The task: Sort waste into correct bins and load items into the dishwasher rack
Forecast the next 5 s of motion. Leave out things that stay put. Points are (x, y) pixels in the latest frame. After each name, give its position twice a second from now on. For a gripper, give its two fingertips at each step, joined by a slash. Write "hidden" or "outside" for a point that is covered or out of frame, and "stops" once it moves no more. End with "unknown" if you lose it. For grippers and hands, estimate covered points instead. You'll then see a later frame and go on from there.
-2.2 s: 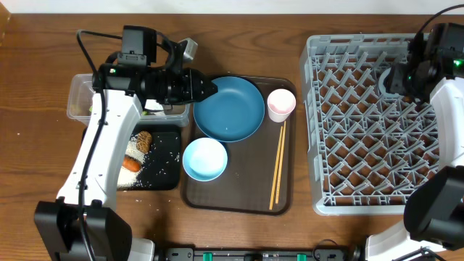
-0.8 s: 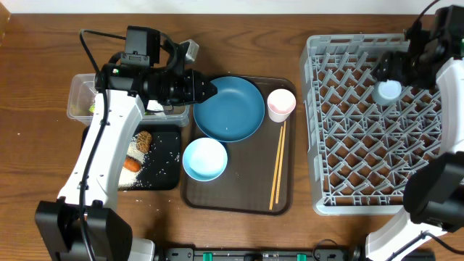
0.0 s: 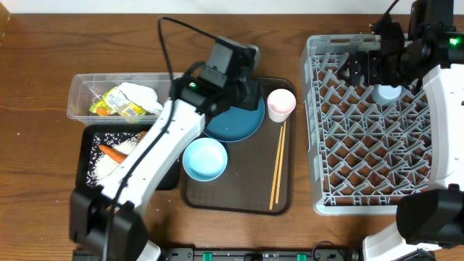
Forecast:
pink cup: (281, 105) (281, 105) (281, 105) (281, 105) (281, 105) (281, 105) (281, 105) (281, 105) (281, 107) (279, 110) (268, 96)
robot's left gripper: (243, 87)/(261, 90) (240, 96)/(257, 99) (239, 97)/(256, 99) (238, 99)/(255, 101) (239, 99)/(256, 101) (250, 99)/(267, 102) (255, 95)/(271, 99) (262, 99)/(278, 103) (264, 103)/(274, 106) (269, 104)/(270, 104) (251, 84)/(252, 84)
robot's right gripper: (342, 74)/(376, 74) (387, 78)/(391, 78) (393, 90)/(397, 91) (394, 82)/(403, 83) (385, 72)/(411, 76) (387, 70)/(418, 74) (385, 73)/(415, 78) (382, 77)/(411, 82) (382, 78)/(411, 82) (382, 78)/(411, 82) (377, 80)/(408, 84)

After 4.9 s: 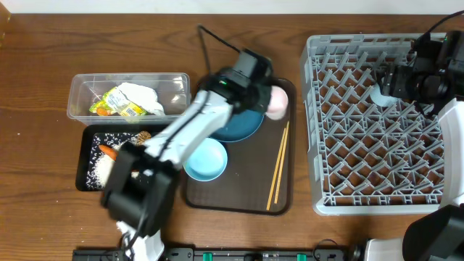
pink cup: (274, 102) (244, 70) (250, 79) (254, 81) (254, 80) (252, 77) (256, 70) (264, 60) (308, 43) (355, 46) (353, 64)
robot's left gripper: (258, 93)/(259, 93) (228, 66)/(229, 66) (242, 74)/(242, 74) (244, 74)/(244, 74) (244, 73)/(244, 73) (242, 72)/(242, 72) (244, 73)/(245, 73) (239, 69)/(241, 69) (229, 78)/(233, 76) (219, 86)/(224, 84) (218, 91)/(223, 88)
robot's right gripper: (380, 79)/(410, 84) (341, 76)/(363, 70) (284, 95)/(291, 67) (259, 108)/(261, 76) (259, 102)/(259, 77) (259, 95)/(260, 77) (258, 90)/(259, 72) (267, 77)/(272, 61) (317, 58)/(331, 55) (355, 64)/(375, 64) (345, 81)/(364, 80)

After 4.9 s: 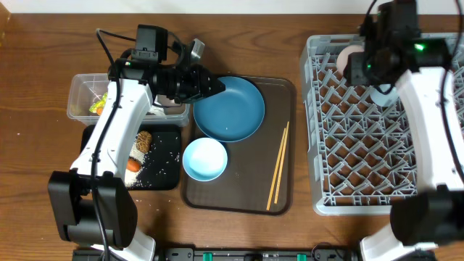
pink cup: (353, 62) (350, 70) (348, 77) (349, 79) (352, 81) (353, 85) (351, 88) (350, 92) stops
robot's left gripper: (218, 90)/(223, 88) (218, 91)/(223, 88) (217, 93)/(223, 90) (216, 94)/(222, 91) (216, 95)/(221, 92) (216, 95)/(221, 92) (216, 95)/(221, 92) (216, 95)/(221, 92) (214, 95)/(219, 93) (207, 98)/(213, 96) (201, 101)/(208, 99)
robot's right gripper: (348, 75)/(368, 74) (343, 84)/(361, 83) (343, 85)/(361, 84) (345, 82)/(364, 81) (350, 89)/(369, 89) (349, 92)/(367, 91) (348, 94)/(366, 94) (339, 93)/(375, 92) (348, 82)/(353, 82) (346, 95)/(347, 95) (357, 93)/(359, 93)

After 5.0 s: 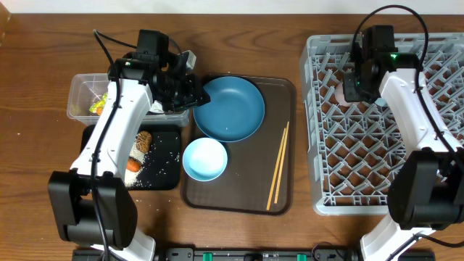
robot's left gripper: (201, 101)/(208, 99) (201, 101)/(207, 99) (196, 100)/(202, 98) (177, 95)/(185, 93) (177, 110)/(185, 108) (179, 135)/(188, 135) (178, 134)/(190, 133) (172, 131)/(190, 129) (140, 128)/(156, 121) (102, 135)/(117, 120) (99, 137)/(118, 119)
robot's right gripper: (357, 93)/(359, 93) (357, 84)/(368, 83) (349, 68)/(370, 67) (327, 64)/(352, 59) (260, 90)/(281, 81) (247, 104)/(268, 94) (239, 106)/(268, 93) (217, 129)/(232, 121) (208, 165)/(222, 154) (217, 156)/(229, 149) (226, 156)/(234, 152)

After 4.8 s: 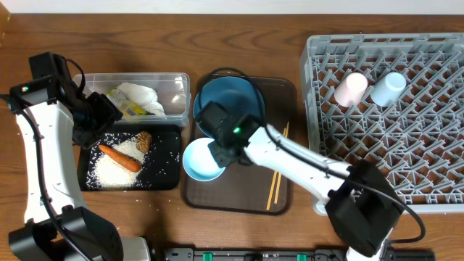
light blue bowl: (204, 159) (205, 161) (206, 168) (206, 170) (206, 170) (209, 168) (201, 161) (233, 129) (298, 83) (385, 81) (422, 85)
robot's right gripper: (223, 153)/(232, 149) (224, 162)/(231, 159) (227, 161)/(227, 161) (226, 161)/(227, 161) (226, 164)/(228, 163) (227, 165)/(227, 165) (217, 156)/(217, 156) (224, 130)/(224, 130) (332, 78)/(332, 78) (433, 82)/(433, 82) outside

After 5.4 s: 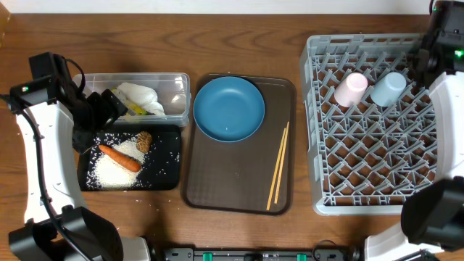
light blue bowl: hidden hidden (432, 75) (434, 74) (435, 73) (435, 73) (434, 71) (434, 71) (436, 73) (445, 75) (463, 70)
robot's right gripper: outside outside outside (447, 63)/(461, 60) outside outside (457, 87)/(462, 91) outside (454, 84)/(456, 86) (458, 83)/(458, 83) outside

